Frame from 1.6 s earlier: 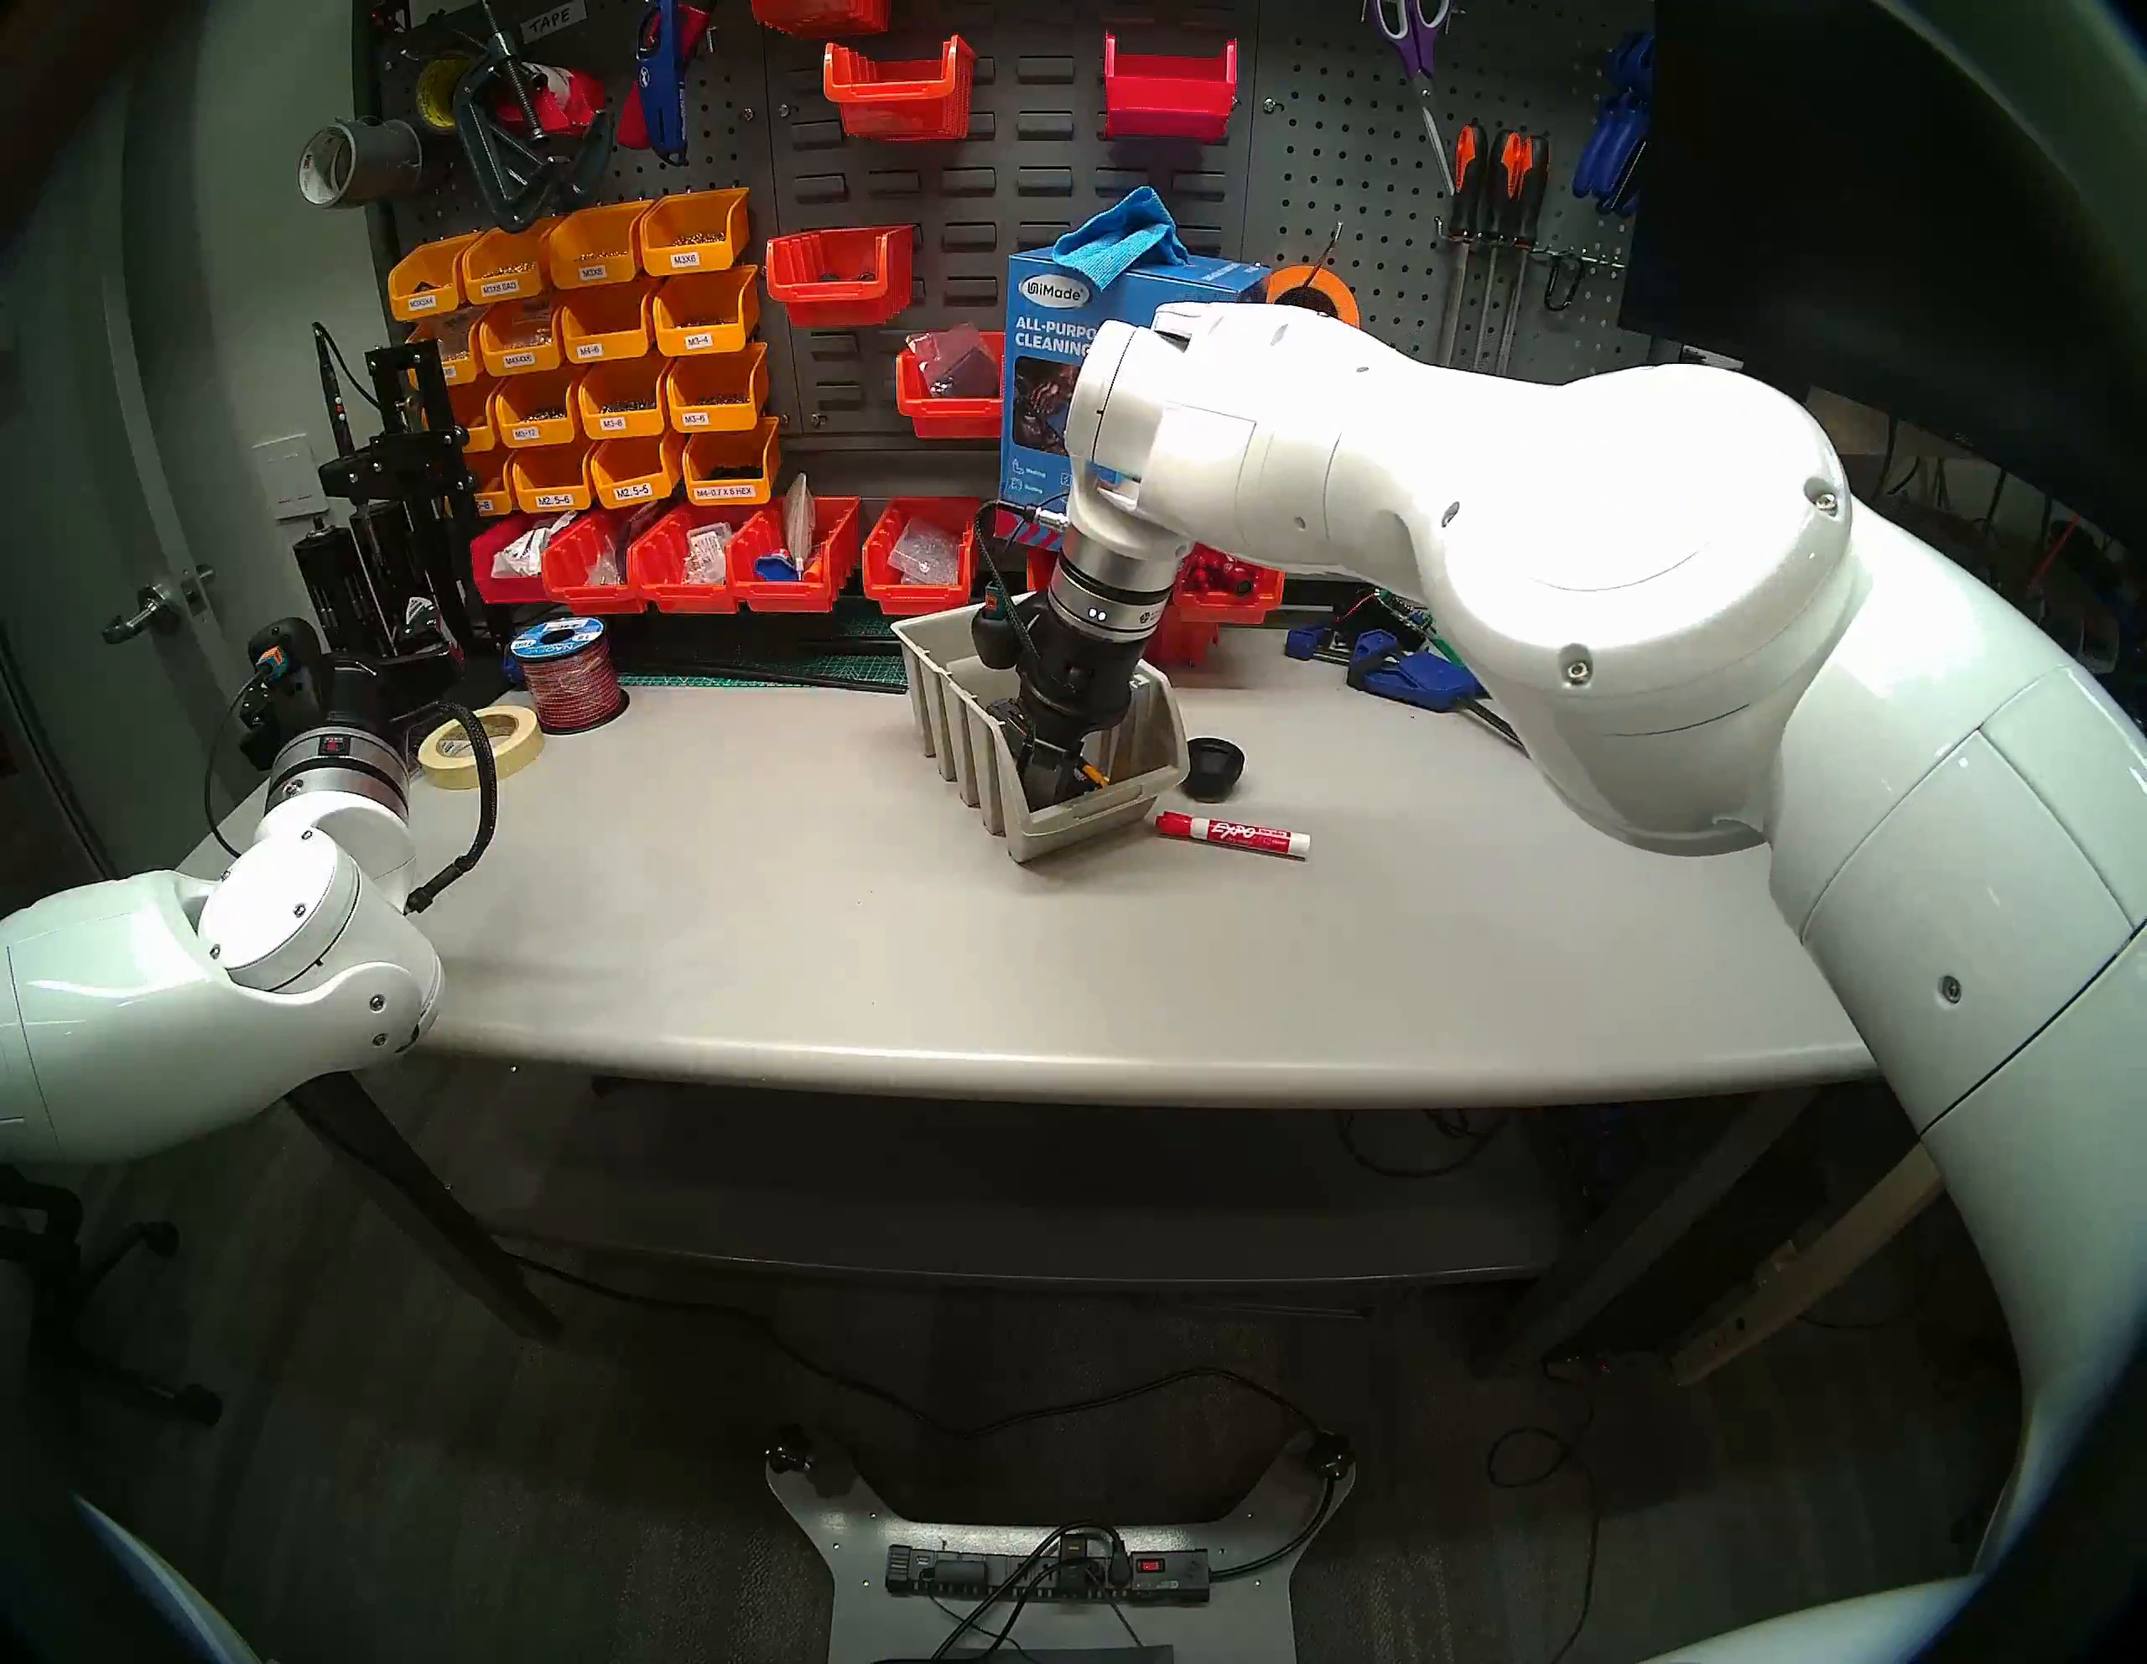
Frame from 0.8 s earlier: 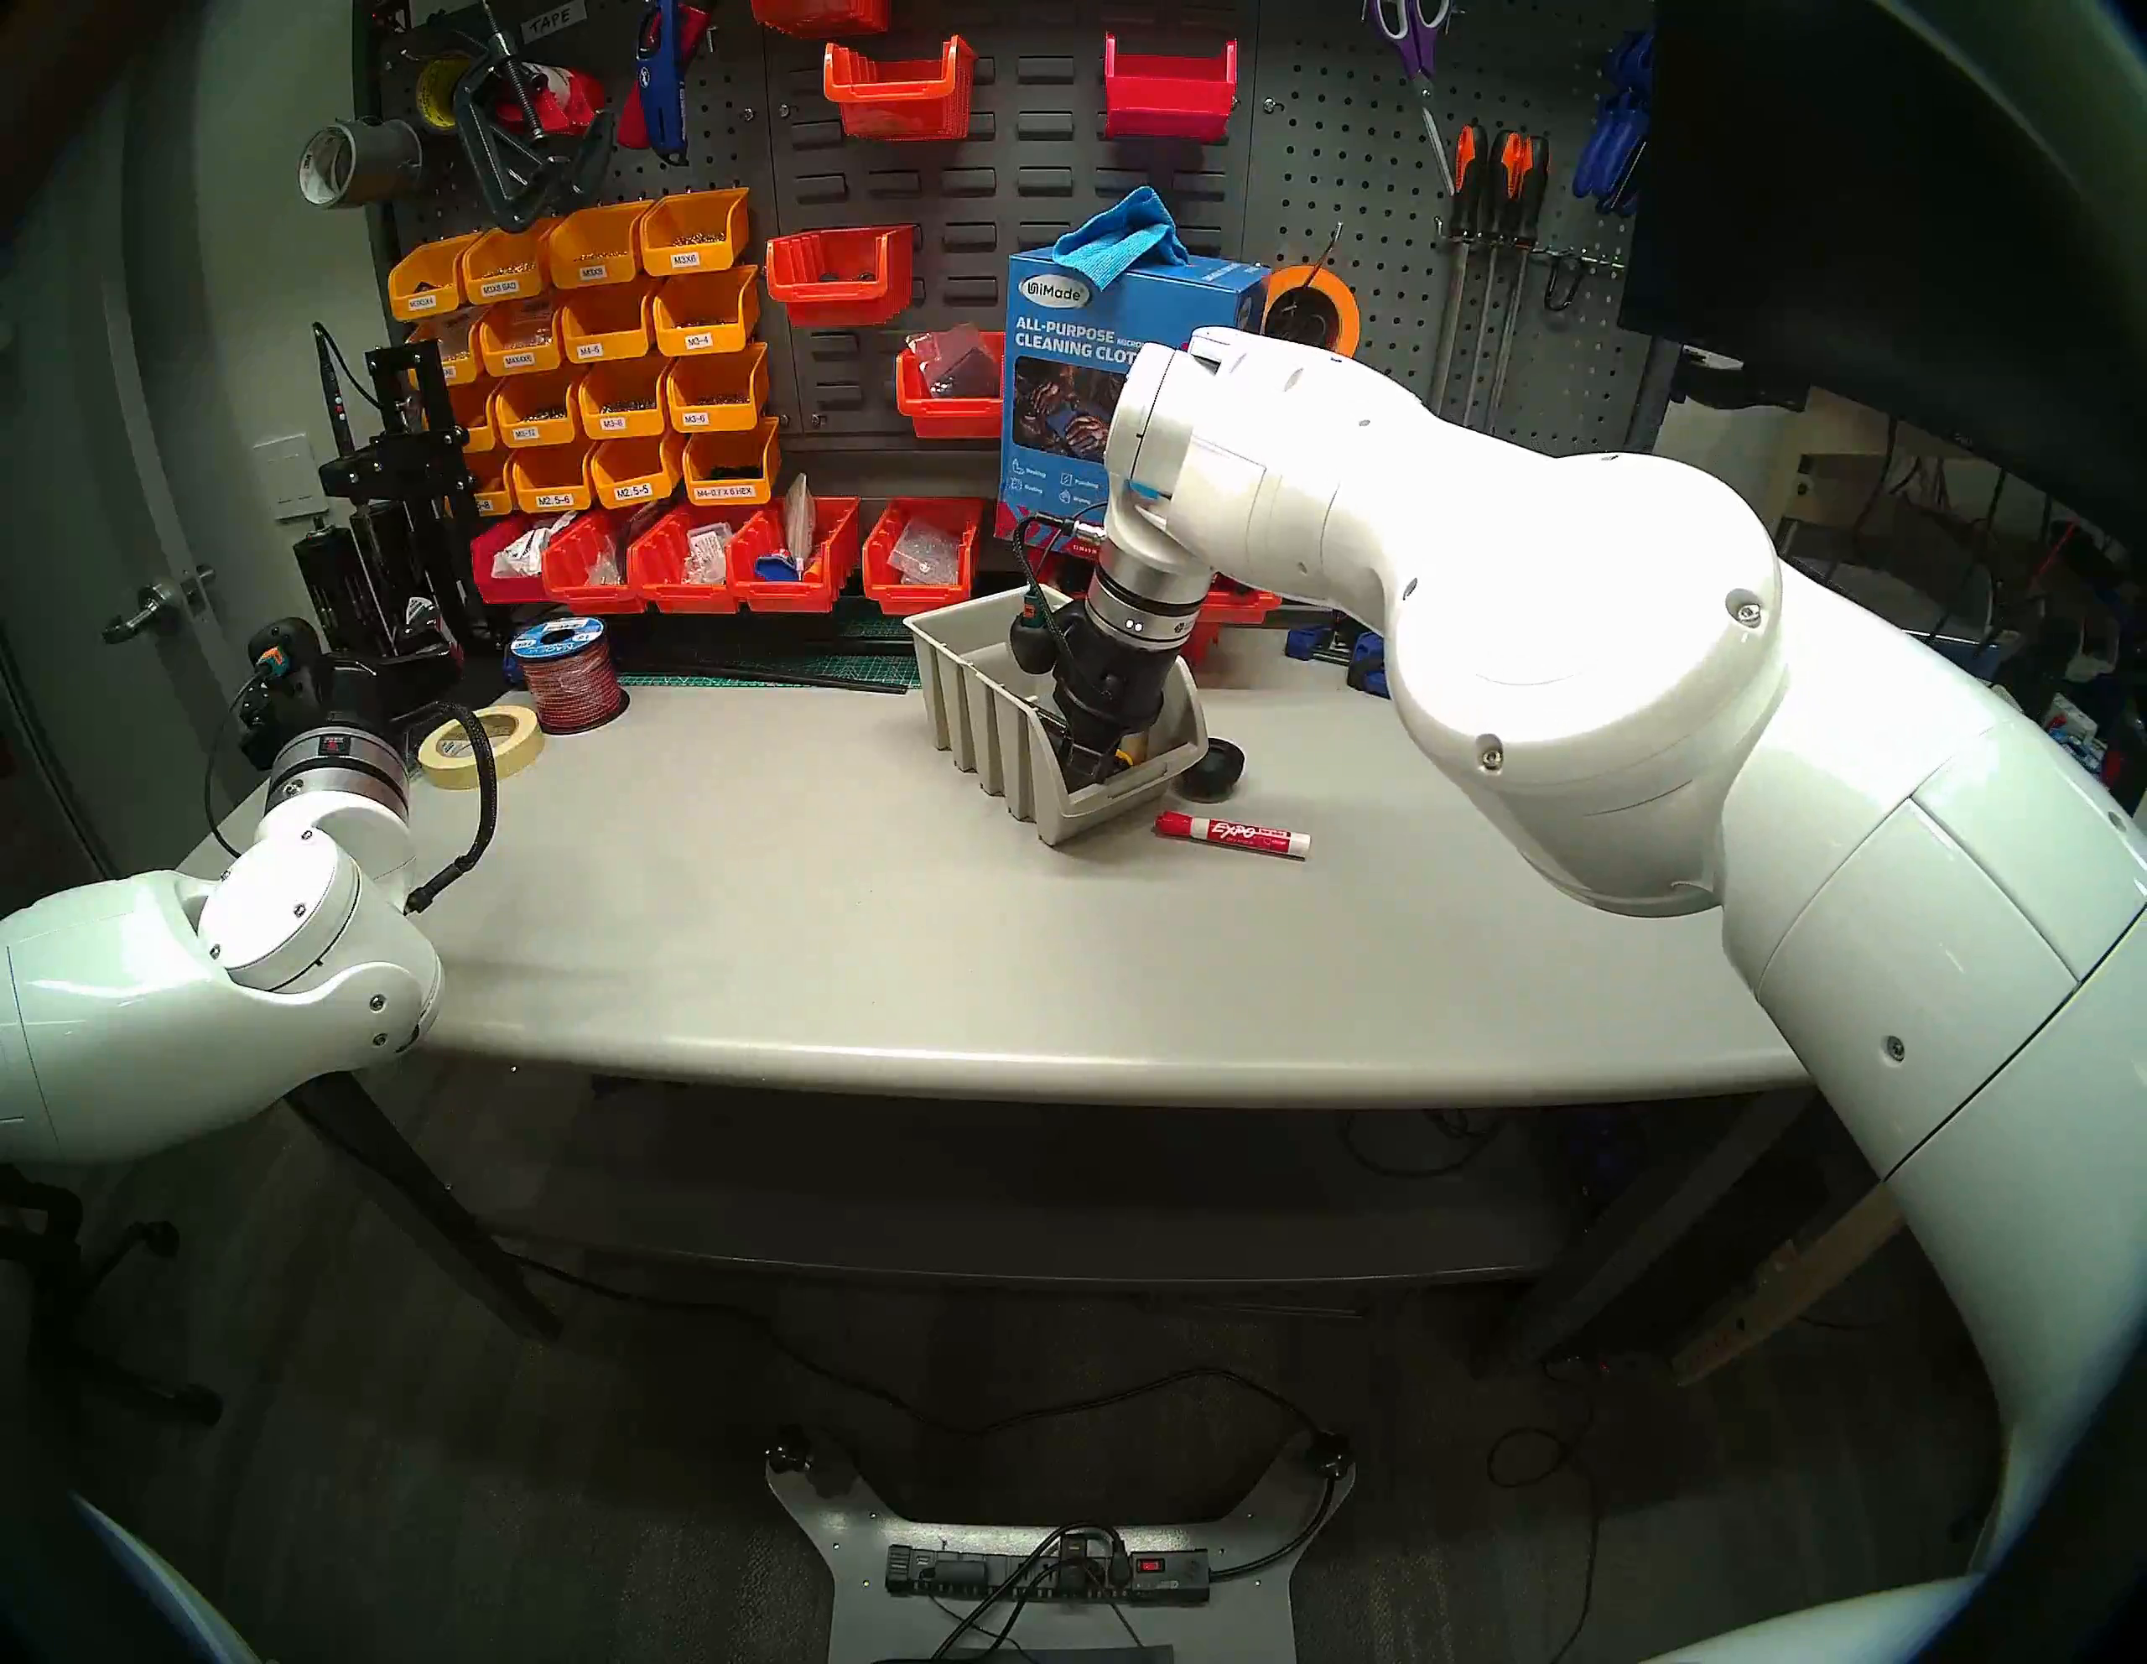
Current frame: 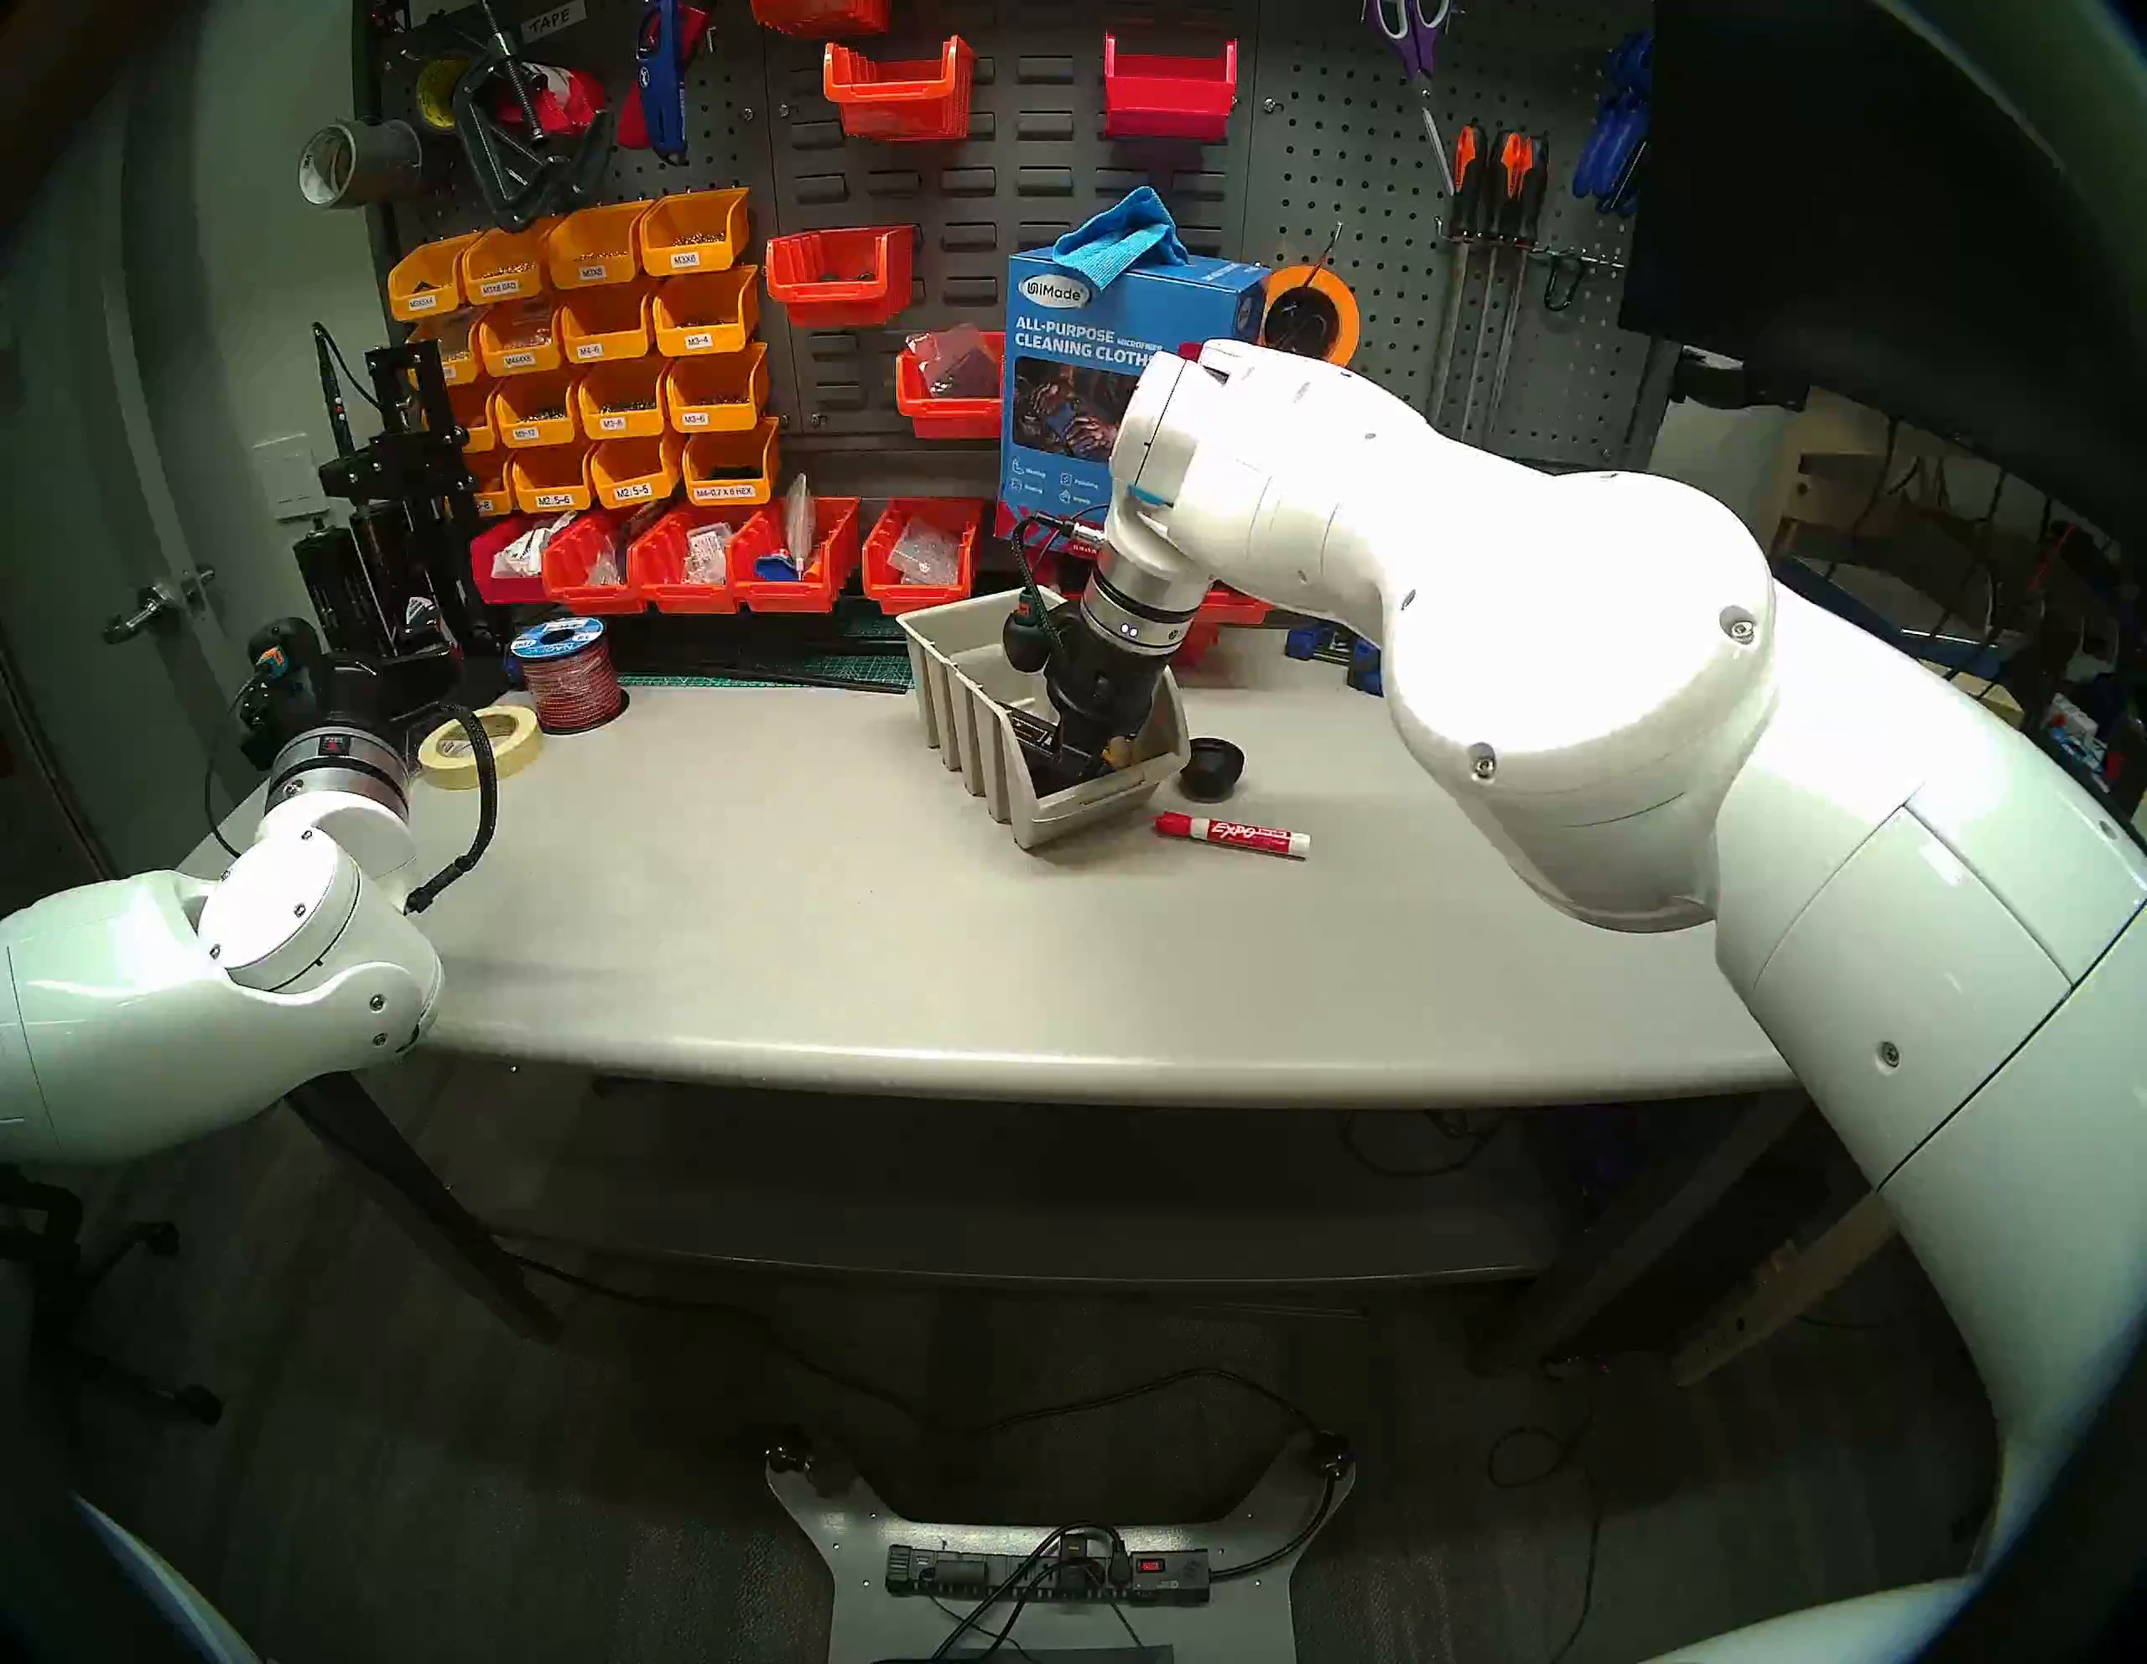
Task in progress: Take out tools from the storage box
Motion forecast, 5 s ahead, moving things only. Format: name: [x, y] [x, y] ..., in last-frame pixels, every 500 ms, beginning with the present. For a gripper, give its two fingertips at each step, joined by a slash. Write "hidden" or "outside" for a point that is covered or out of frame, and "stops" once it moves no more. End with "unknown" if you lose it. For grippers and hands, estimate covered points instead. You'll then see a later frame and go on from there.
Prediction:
small black cup: [1211, 768] [1211, 768] [1211, 768] [1211, 768] [1211, 768] [1211, 768] [1209, 768] [1184, 758] [1162, 746] stops
small black cup: [1060, 775] [1032, 769] [1044, 736] [1074, 675] [1129, 615] [1217, 630] [1234, 725] [1233, 784] stops
robot's right gripper: [1074, 752]/[1073, 754] [1051, 718]/[1050, 719] [1060, 704]/[1059, 705] [1083, 634]/[1082, 635] [1159, 561]/[1158, 563] [1264, 576]/[1263, 577] [1275, 682]/[1274, 683] [1274, 754]/[1273, 755] [1278, 753]/[1277, 755] [1288, 754]/[1261, 786] [1300, 739]/[1261, 786]

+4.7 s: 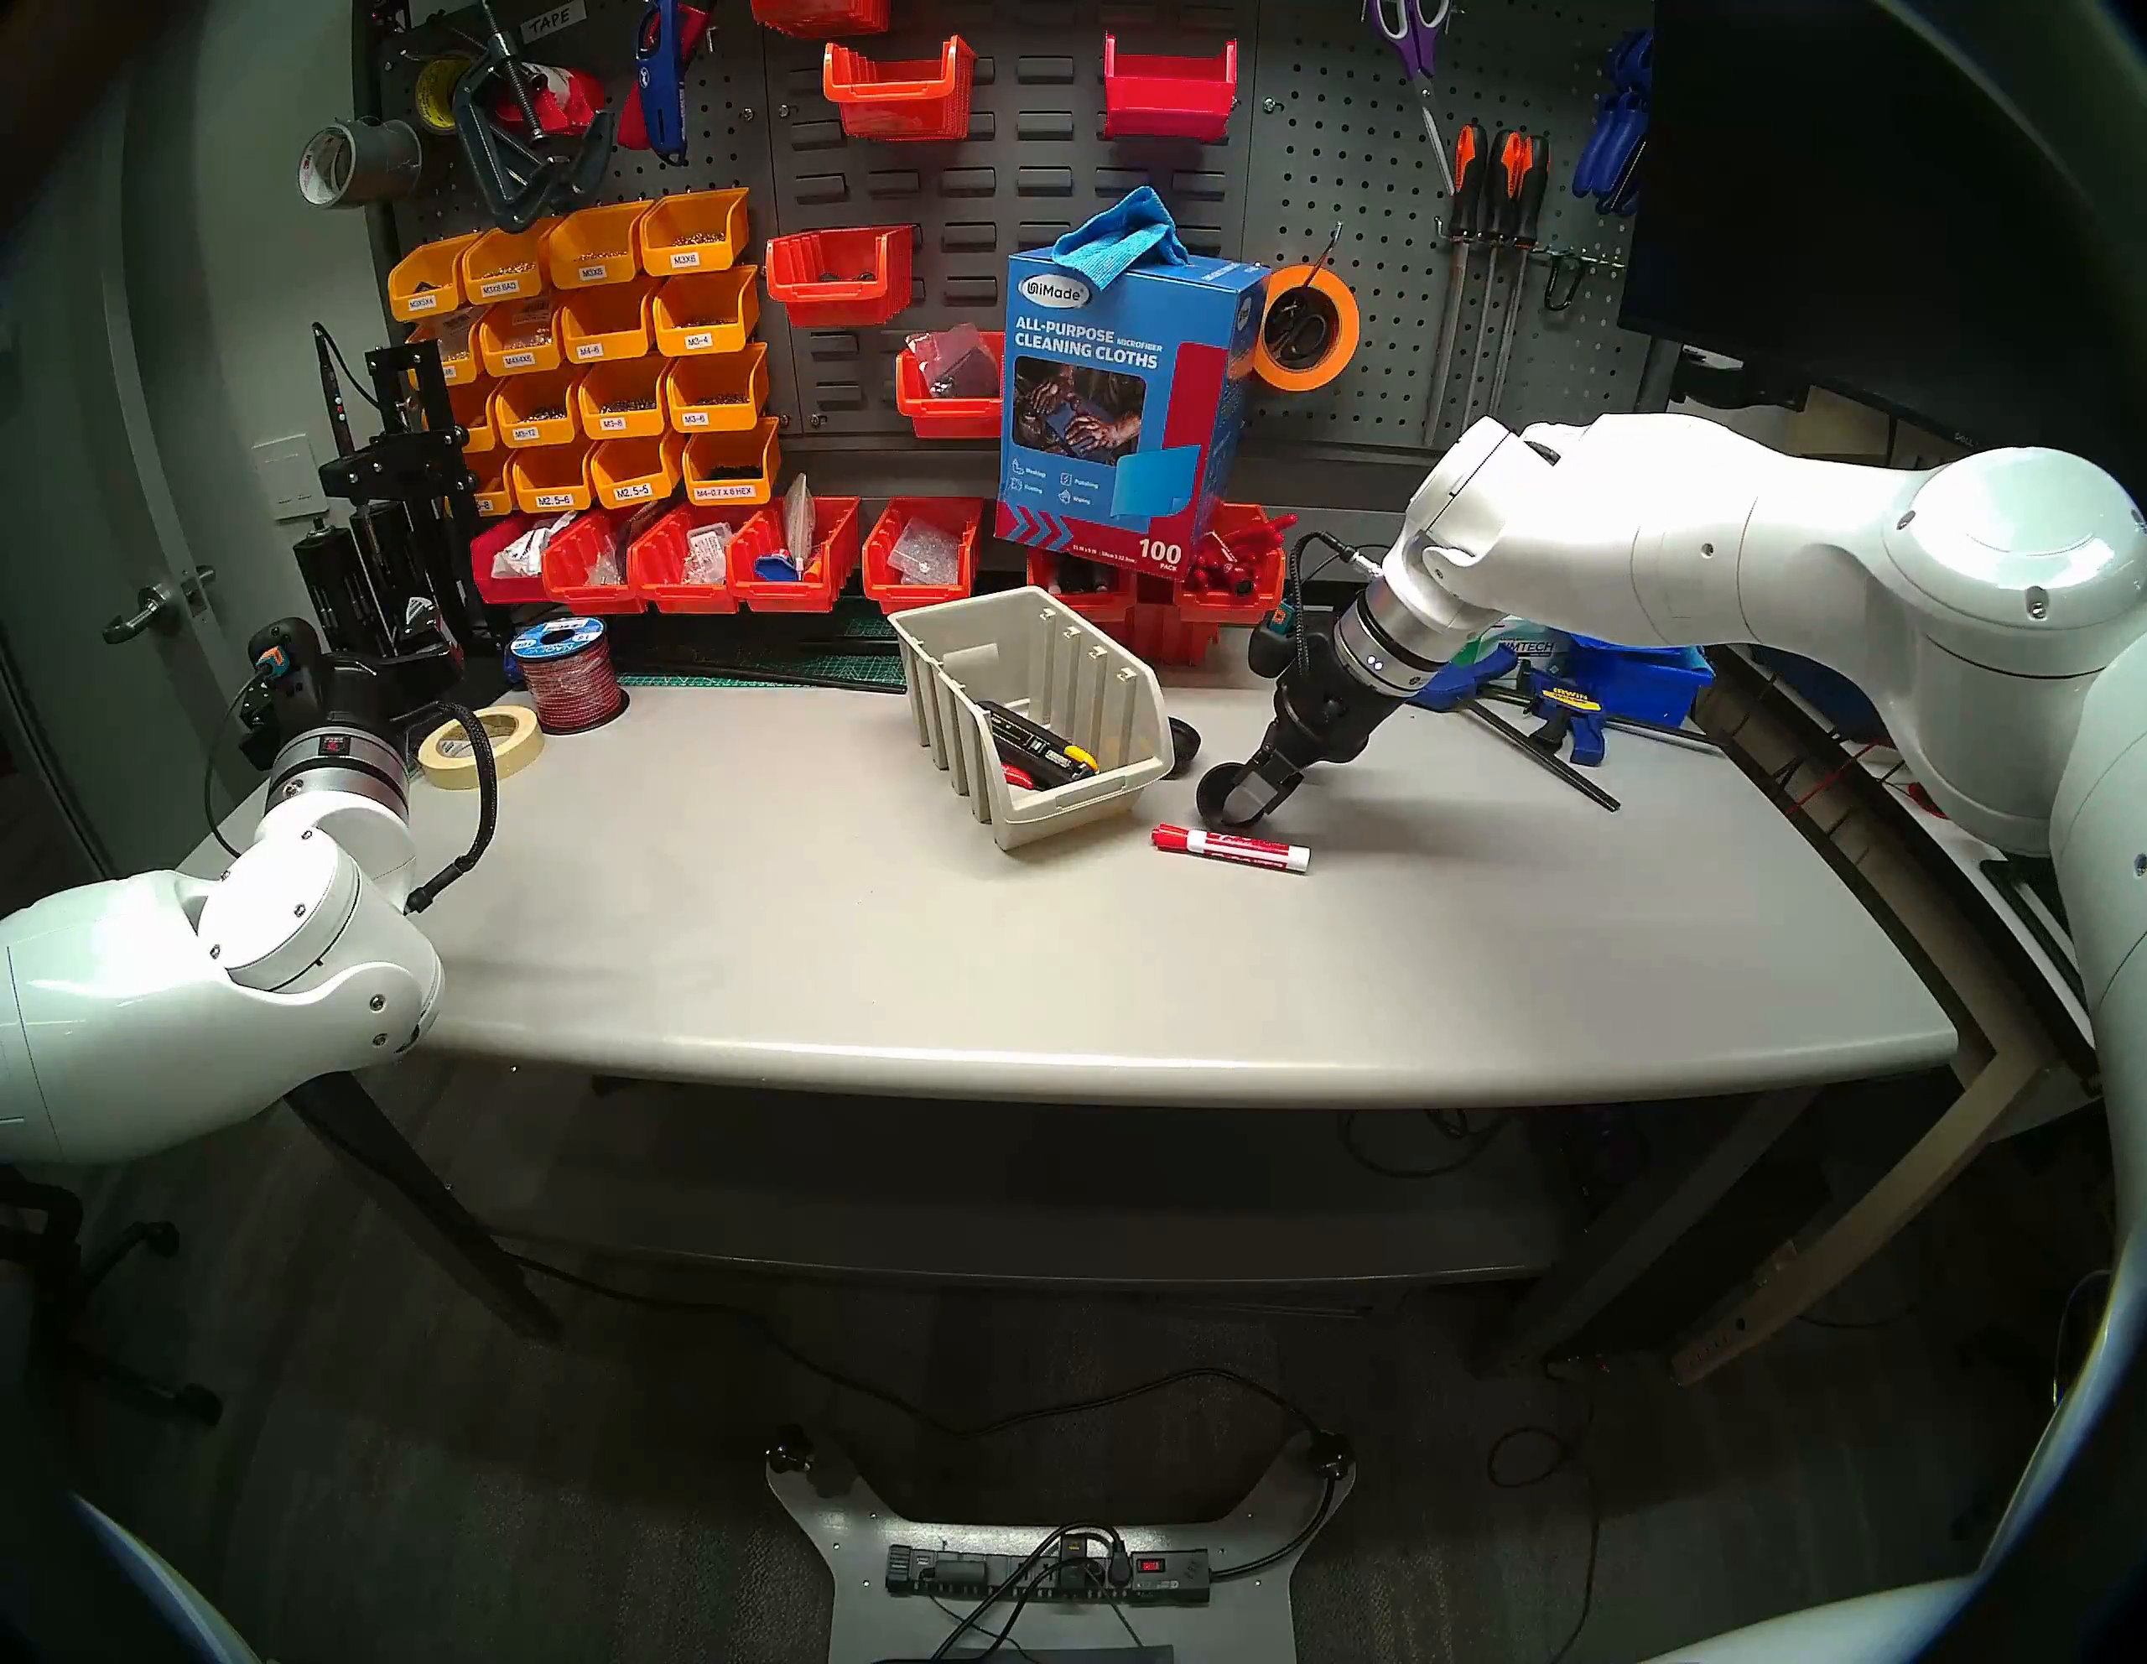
beige storage bin: [1026, 715] [1026, 715] [1025, 715] [1024, 715] [1023, 715] [1008, 715] [992, 715] [970, 714] [939, 712] stops
black and yellow utility knife: [1040, 735] [1040, 735] [1039, 736] [1038, 737] [1037, 738] [1024, 739] [1011, 741] [995, 741] [977, 741] stops
red-handled tool: [1010, 772] [1010, 772] [1008, 772] [1005, 772] [1003, 772] [982, 768] [962, 764] [944, 759] stops
robot's right gripper: [1293, 747]/[1256, 791] [1310, 718]/[1269, 767] [1299, 655]/[1256, 711] [1262, 641]/[1211, 696] [1253, 682]/[1198, 732] [1258, 663]/[1203, 715] [1217, 642]/[1162, 692] [1147, 665]/[1094, 713] [1104, 674]/[1052, 722] [1129, 712]/[1077, 764] [1268, 681]/[1211, 734]

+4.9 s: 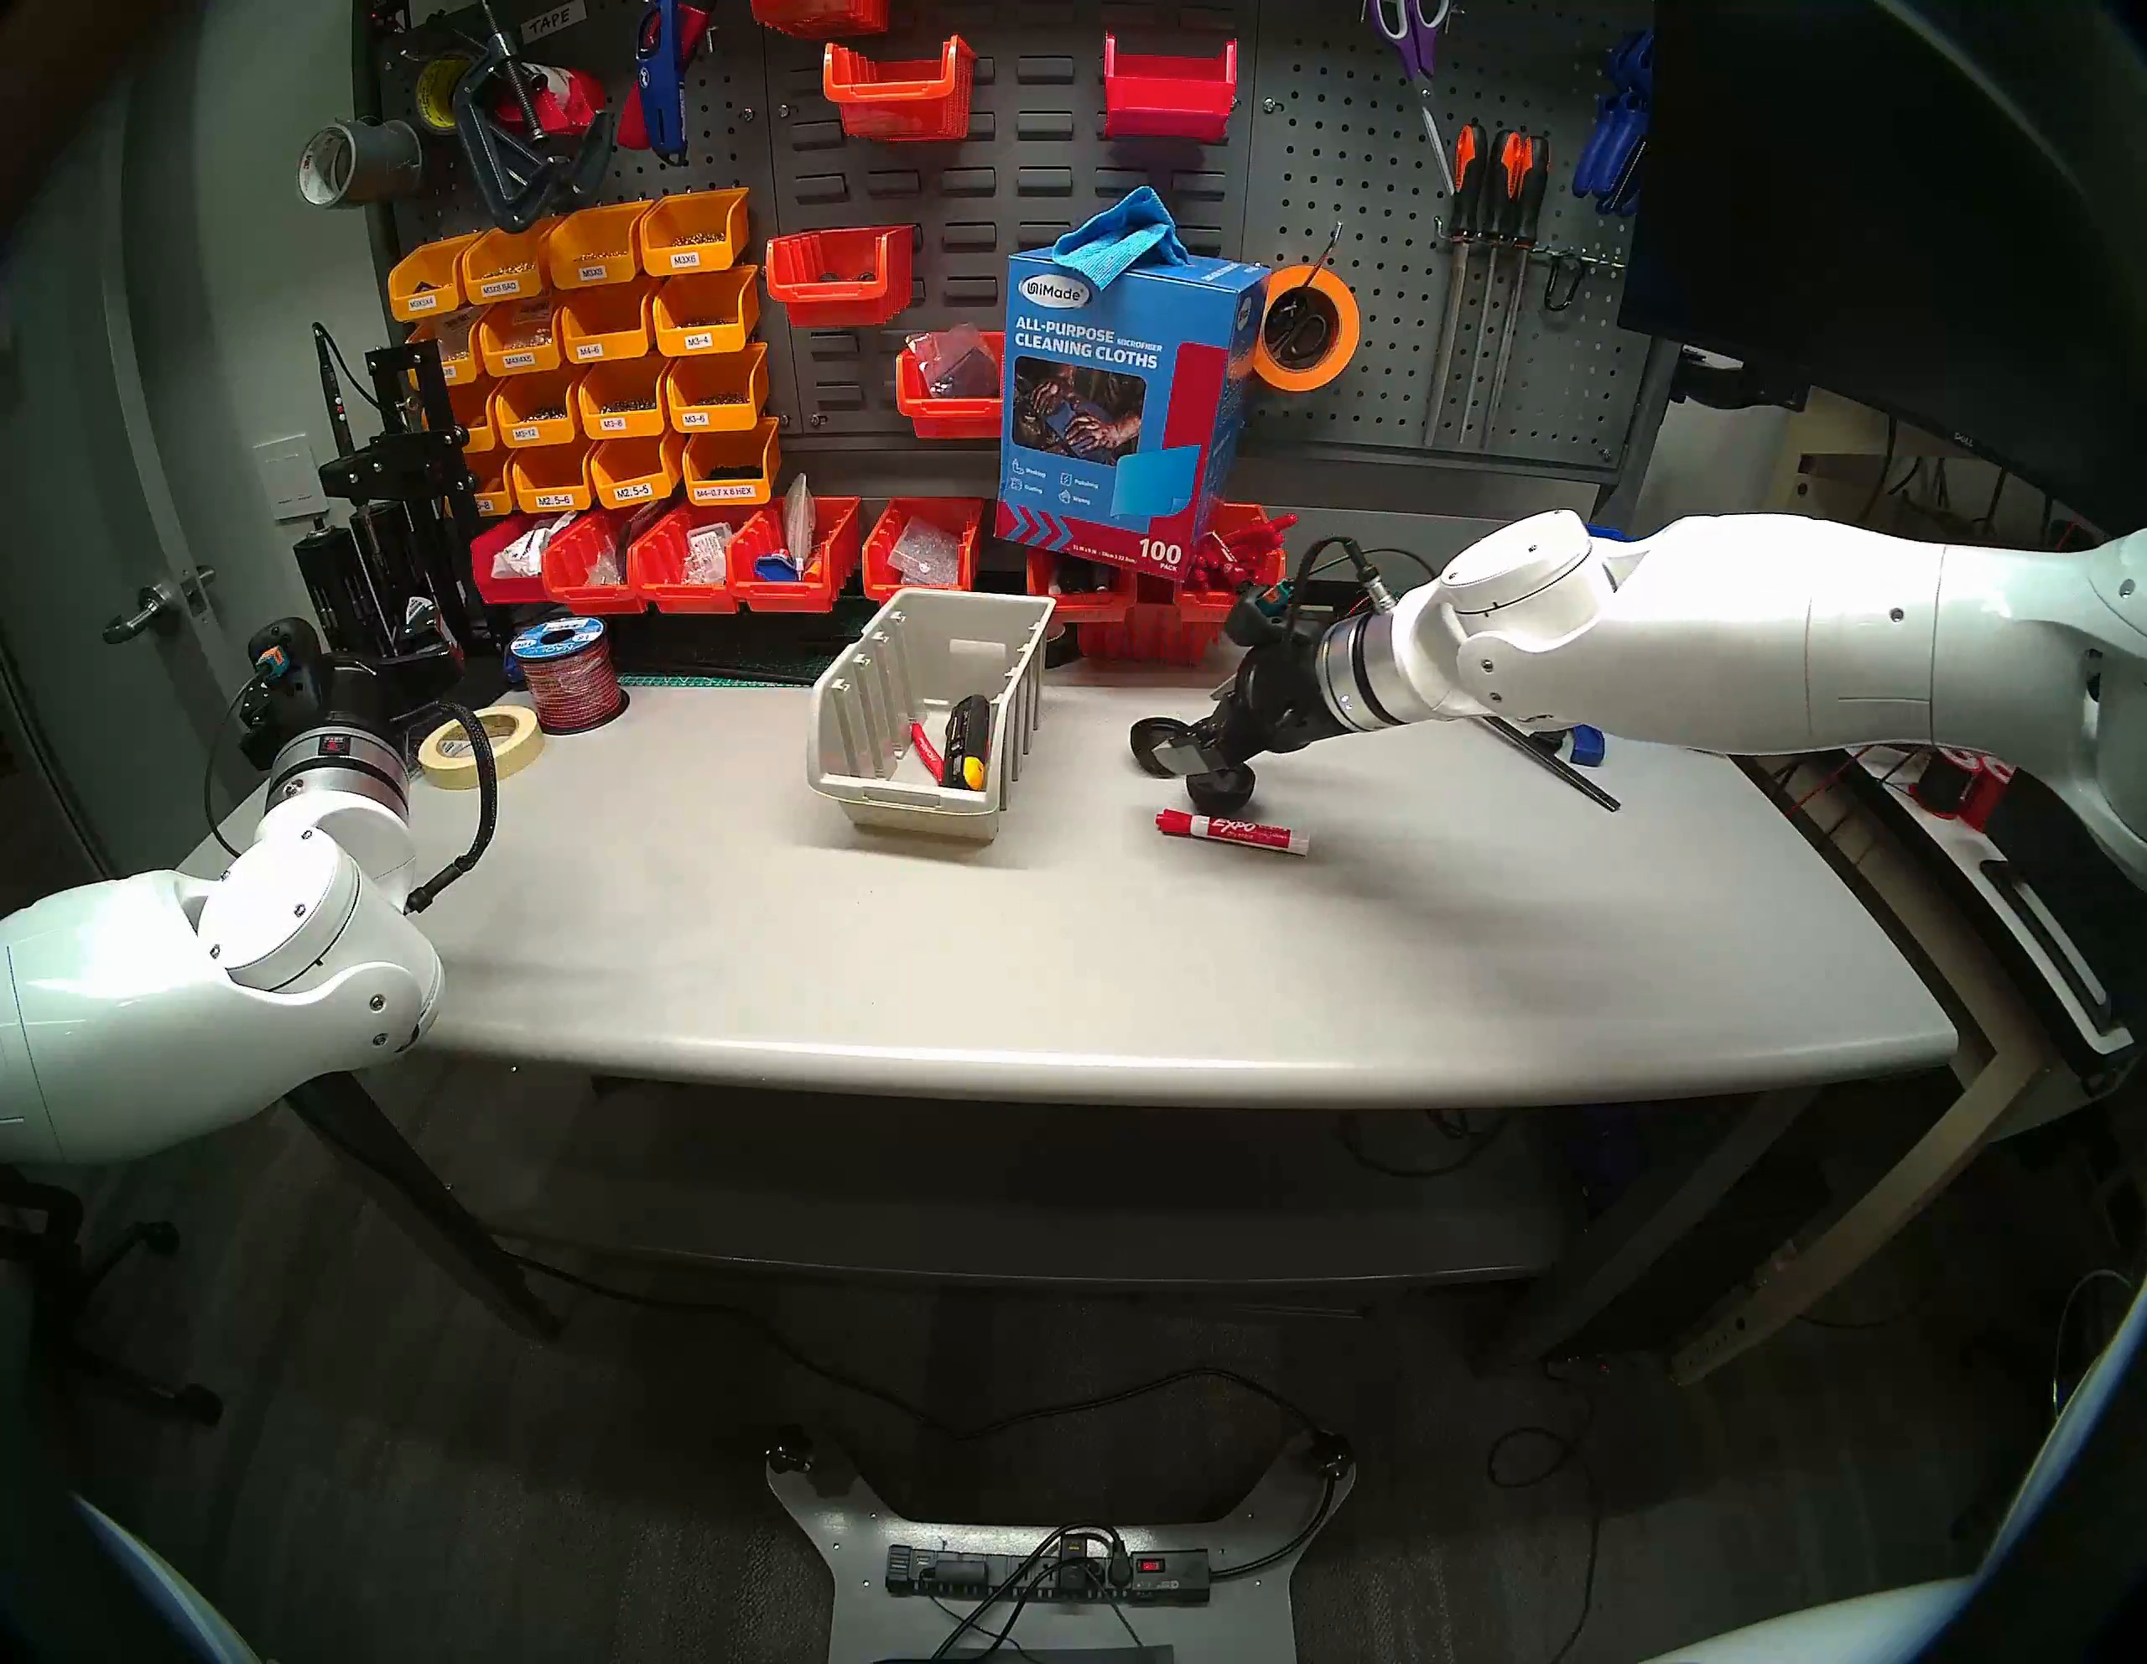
red dry-erase marker: [1231, 832] [1231, 832] [1226, 831] [1207, 822] [1214, 805] [1270, 789] [1295, 782] stops
robot's left gripper: [293, 666]/[400, 620] [293, 666]/[401, 620] [294, 662]/[401, 616] [294, 546]/[401, 502] [422, 430]/[536, 407] [454, 424]/[560, 409] [455, 459]/[557, 445] [481, 477]/[579, 464] [499, 485]/[595, 476] [524, 483]/[620, 477] [610, 508]/[707, 507]
robot's right gripper: [1241, 691]/[1186, 743] [1355, 657]/[1290, 708] [1372, 716]/[1298, 760] [1334, 779]/[1258, 816] [1312, 776]/[1234, 805] [1300, 791]/[1241, 820] [1270, 771]/[1267, 772] [1345, 710]/[1343, 711] [1549, 689]/[1458, 733] [1654, 719]/[1552, 758] [1687, 715]/[1581, 754]

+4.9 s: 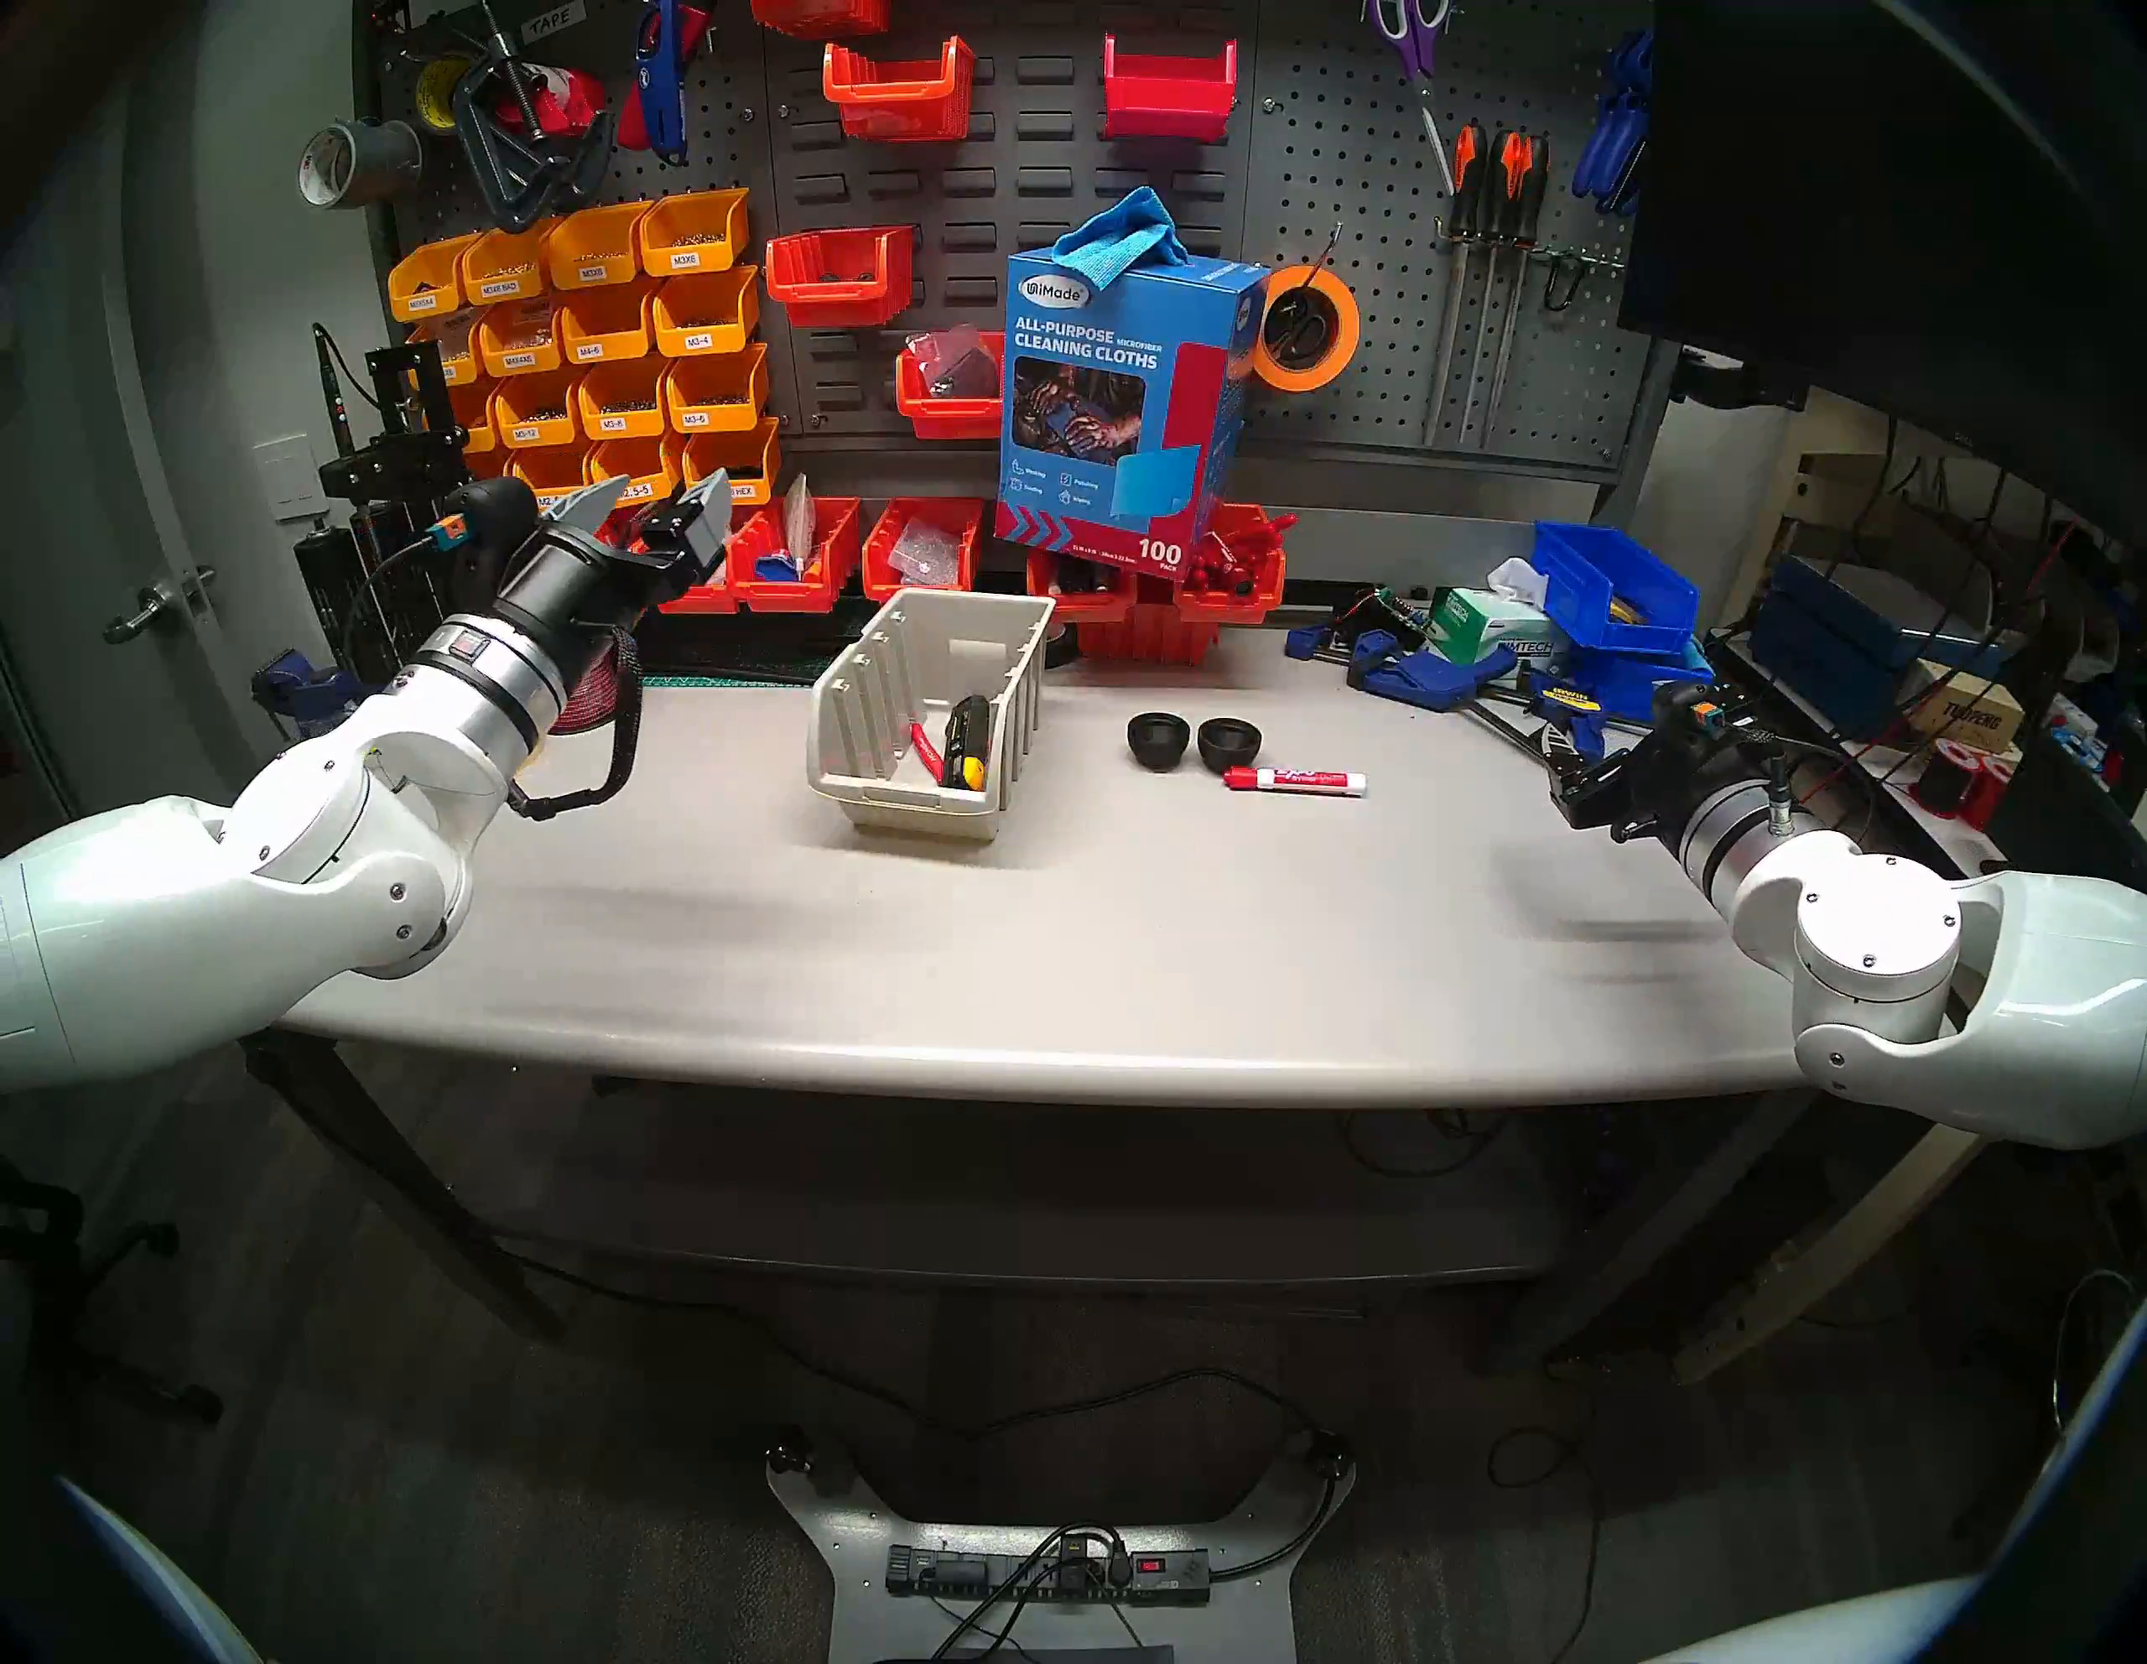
robot's left gripper: [582, 499]/[679, 496] [707, 518]/[806, 530] [751, 516]/[851, 532] [648, 452]/[756, 482] [679, 427]/[786, 487] [737, 399]/[846, 422] [804, 429]/[897, 497] [804, 397]/[869, 515] [841, 440]/[861, 577] [856, 488]/[839, 616] [871, 525]/[828, 631]

